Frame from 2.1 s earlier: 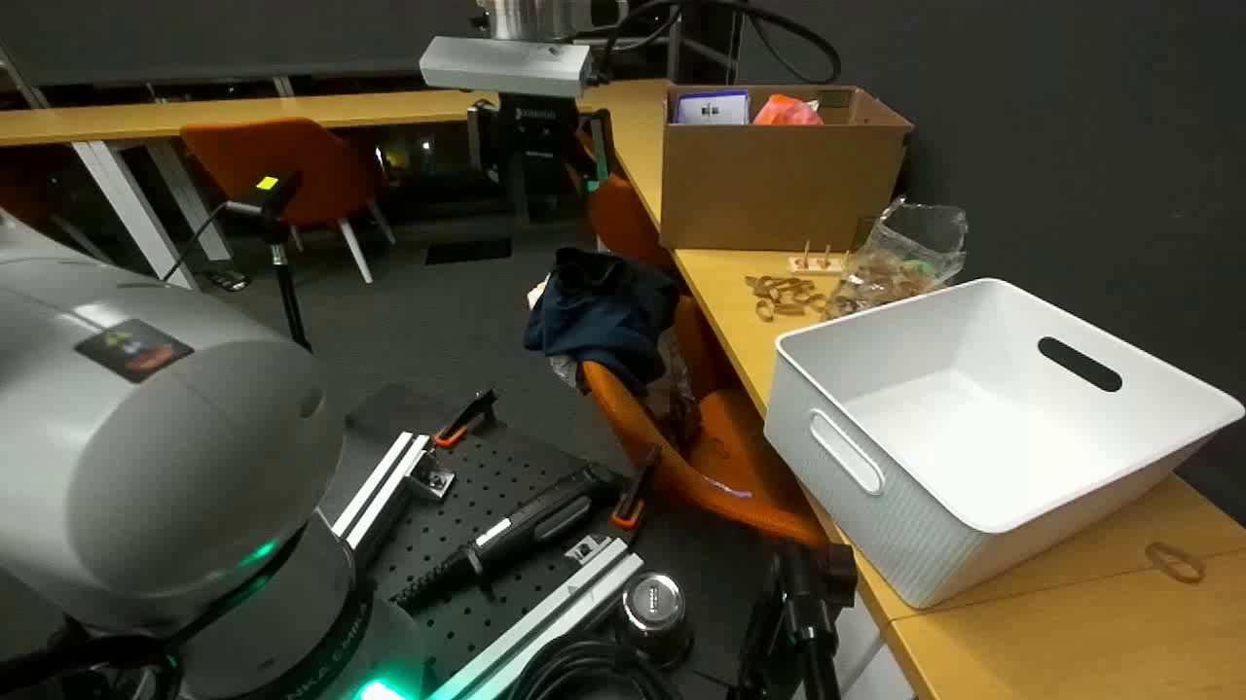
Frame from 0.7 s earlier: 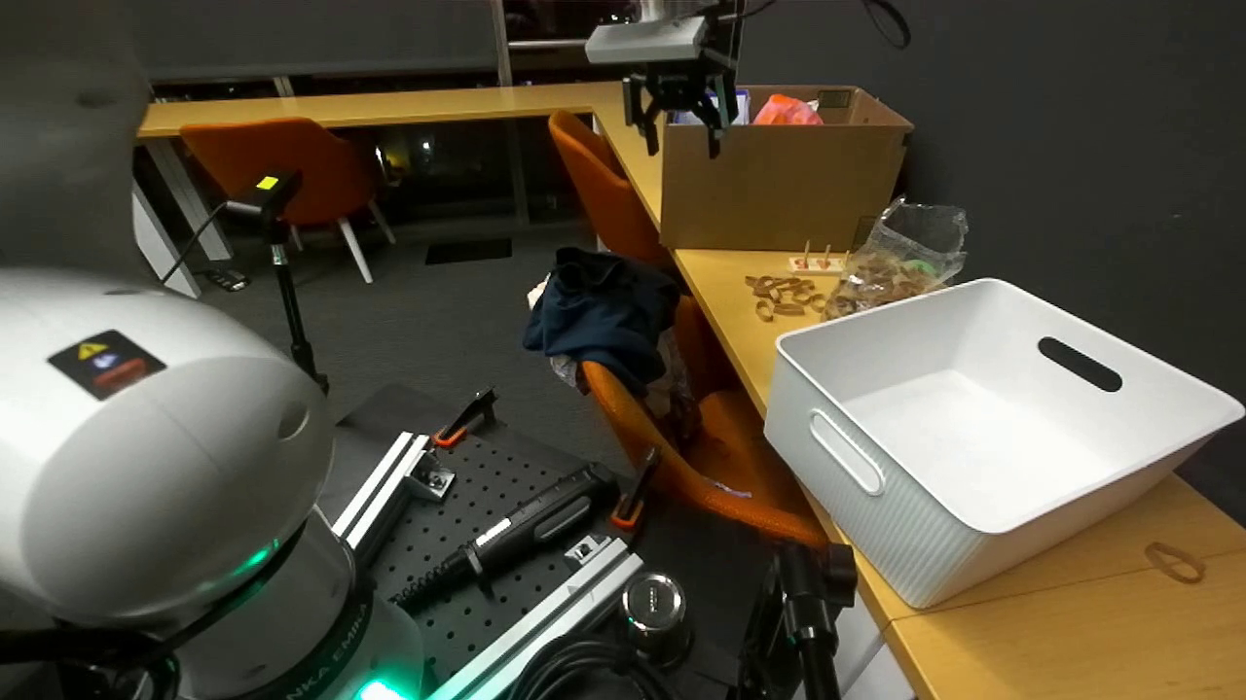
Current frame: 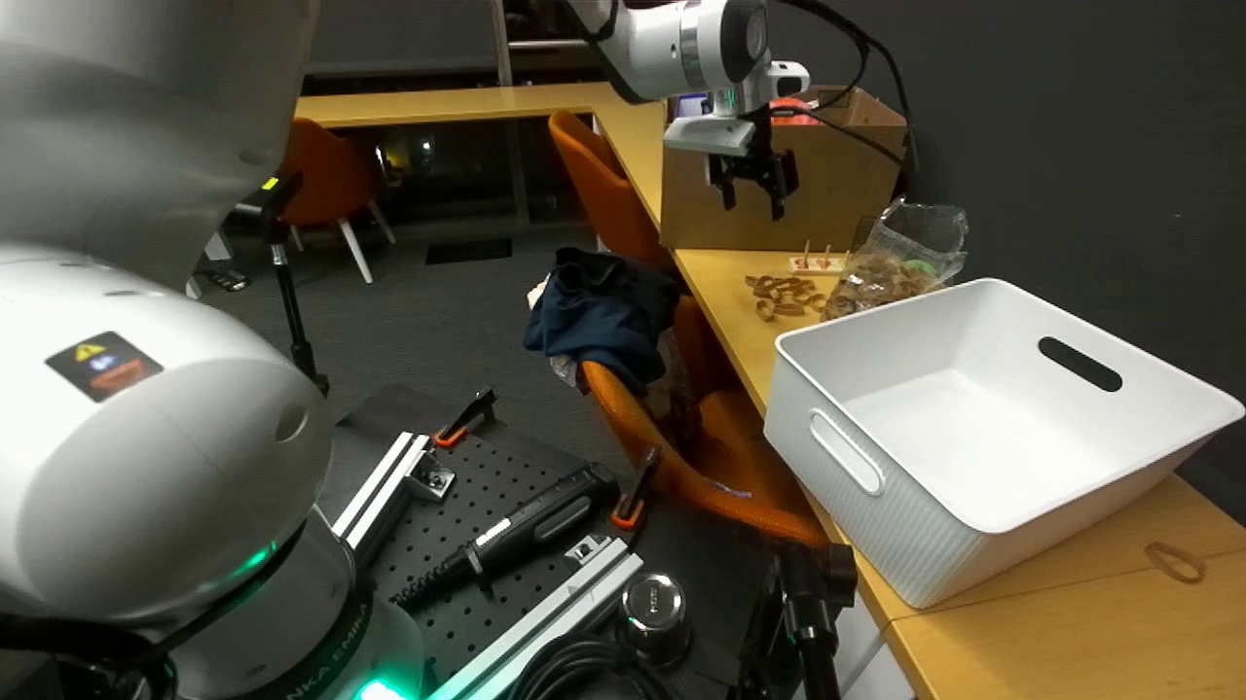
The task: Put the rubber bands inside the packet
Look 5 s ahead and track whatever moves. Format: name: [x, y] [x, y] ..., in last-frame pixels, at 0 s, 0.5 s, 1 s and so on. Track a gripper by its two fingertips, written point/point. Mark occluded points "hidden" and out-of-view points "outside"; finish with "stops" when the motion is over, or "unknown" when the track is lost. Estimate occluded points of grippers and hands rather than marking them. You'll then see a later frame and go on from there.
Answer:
first bunch of tan rubber bands: [779, 294] [779, 294] [779, 294] [776, 295] [774, 296] [774, 295] [788, 269] [819, 180] [867, 192] [910, 207] [898, 246]
gripper: [777, 216]/[733, 207] [791, 265]/[751, 251] [791, 279]/[754, 263] [790, 300]/[754, 284] [786, 301]/[757, 289] [777, 292]/[770, 289] [791, 268]/[789, 268] [823, 176]/[821, 176] [897, 142]/[895, 141] [924, 214]/[922, 213] [926, 241]/[910, 235]

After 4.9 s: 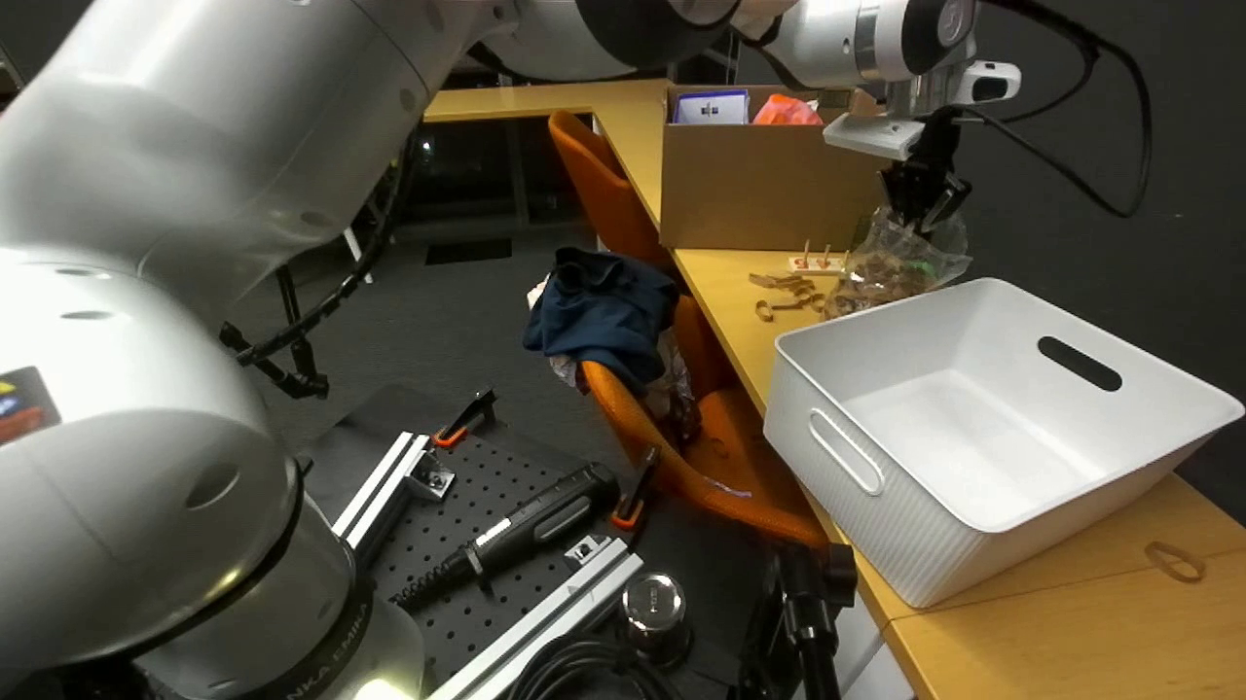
first bunch of tan rubber bands: [903, 237] [884, 268] stops
second bunch of tan rubber bands: [796, 301] [796, 301] [796, 301] [796, 301] [796, 301] [796, 301] [796, 301] [798, 302] [801, 303] [807, 300] [821, 262]
gripper: [922, 246]/[913, 243] [959, 182]/[918, 173] [879, 113]/[829, 105] [831, 184]/[785, 172] [813, 246]/[768, 234] [794, 278]/[752, 268] [806, 278]/[762, 272] [809, 297]/[764, 294] [817, 304]/[785, 301] [810, 307]/[804, 306] [827, 263]/[826, 263]

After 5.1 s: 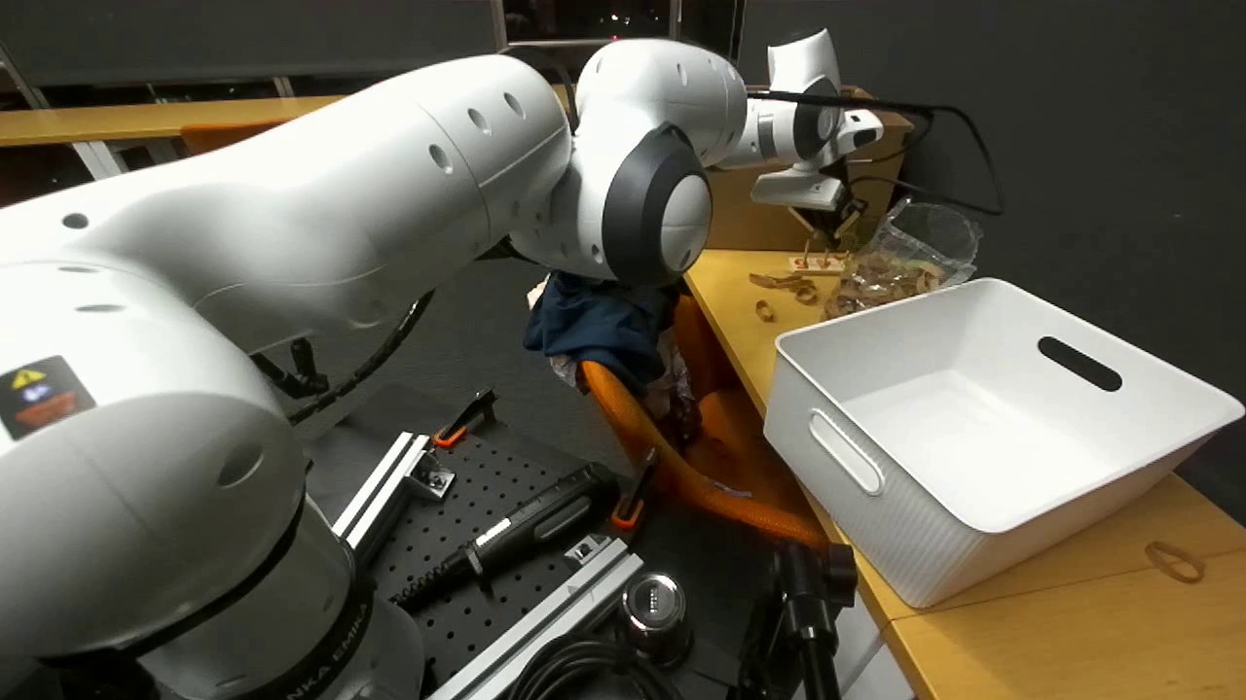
second bunch of tan rubber bands: [825, 249] [869, 155] [901, 157] [931, 184] [938, 224] [919, 255] [887, 266] stops
gripper: [835, 245]/[834, 245] [872, 165]/[871, 165] [908, 129]/[907, 129] [924, 173]/[923, 173] [949, 252]/[948, 251] [972, 227]/[943, 223] [968, 114]/[910, 115] [831, 109]/[785, 103] [813, 210]/[769, 201] [818, 262]/[774, 258] [822, 268]/[779, 263]

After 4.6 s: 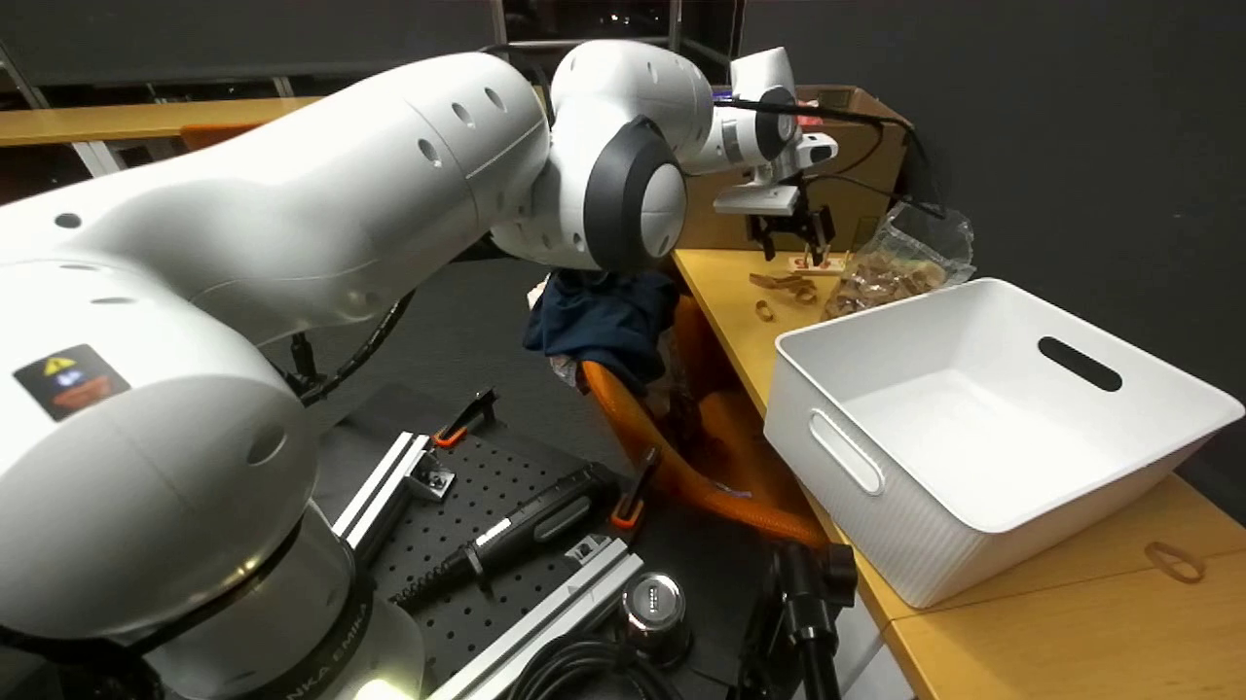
third bunch of tan rubber bands: [792, 288] [792, 288] [792, 288] [792, 288] [792, 288] [791, 288] [802, 274] [826, 195] [894, 116] [914, 147] [920, 215]
gripper: [817, 262]/[774, 258] [825, 275]/[782, 270] [837, 282]/[793, 275] [827, 285]/[785, 278] [815, 287]/[779, 281] [802, 289]/[790, 287] [804, 280]/[803, 280] [837, 214]/[835, 214] [906, 112]/[905, 112] [920, 136]/[918, 136] [927, 218]/[925, 218]

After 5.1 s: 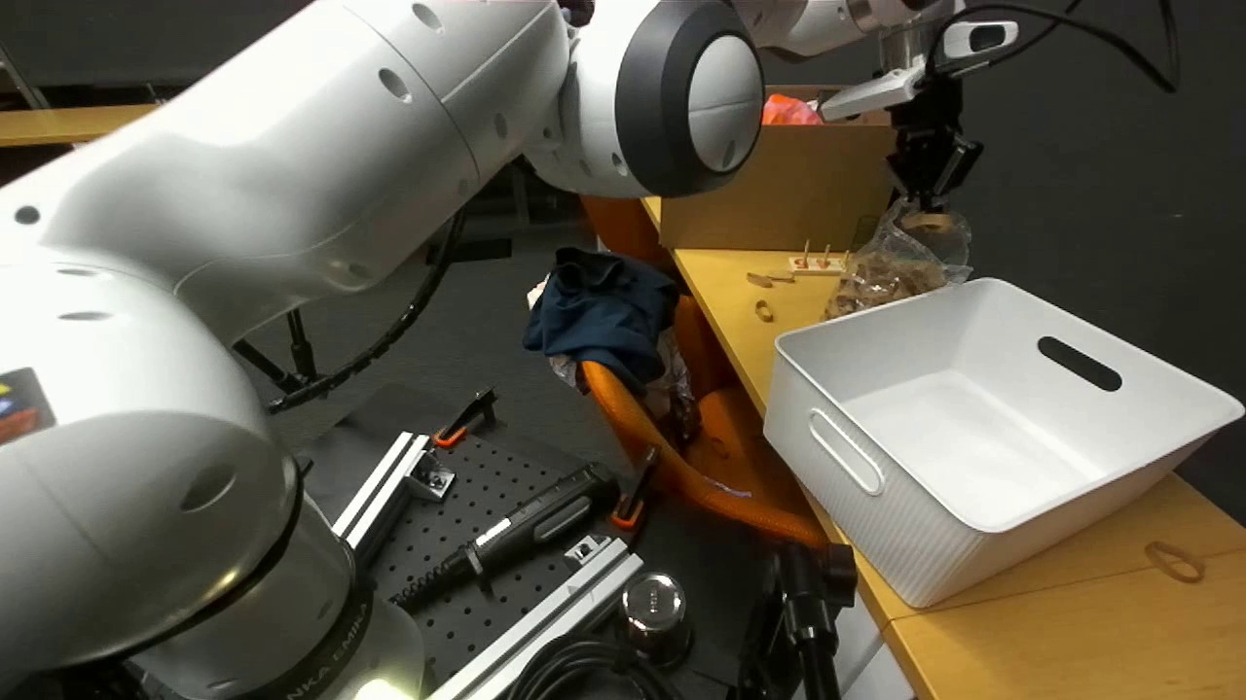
third bunch of tan rubber bands: [927, 222] [952, 226] [915, 266] [911, 270] stops
gripper: [934, 223]/[932, 223] [958, 221]/[942, 221] [978, 206]/[932, 206] [924, 105]/[871, 111] [790, 95]/[746, 95] [781, 171]/[735, 166] [790, 177]/[743, 174] [855, 183]/[799, 191] [832, 208]/[776, 213] [820, 239]/[769, 248] [791, 263]/[745, 272]

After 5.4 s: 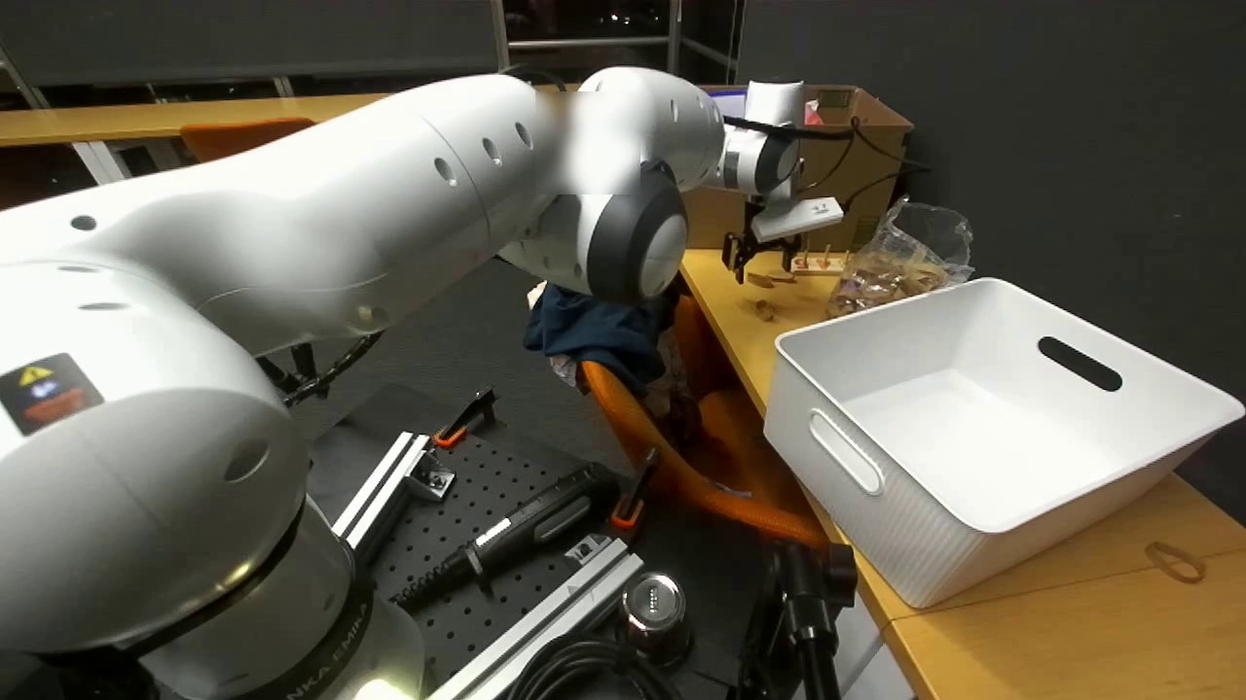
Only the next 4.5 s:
gripper: [785, 269]/[742, 281] [786, 265]/[745, 280] [790, 265]/[749, 281] [805, 274]/[762, 288] [796, 272]/[754, 285] [793, 279]/[749, 288] [799, 284]/[753, 291] [789, 303]/[743, 307] [777, 307]/[754, 309] [775, 305]/[773, 305]

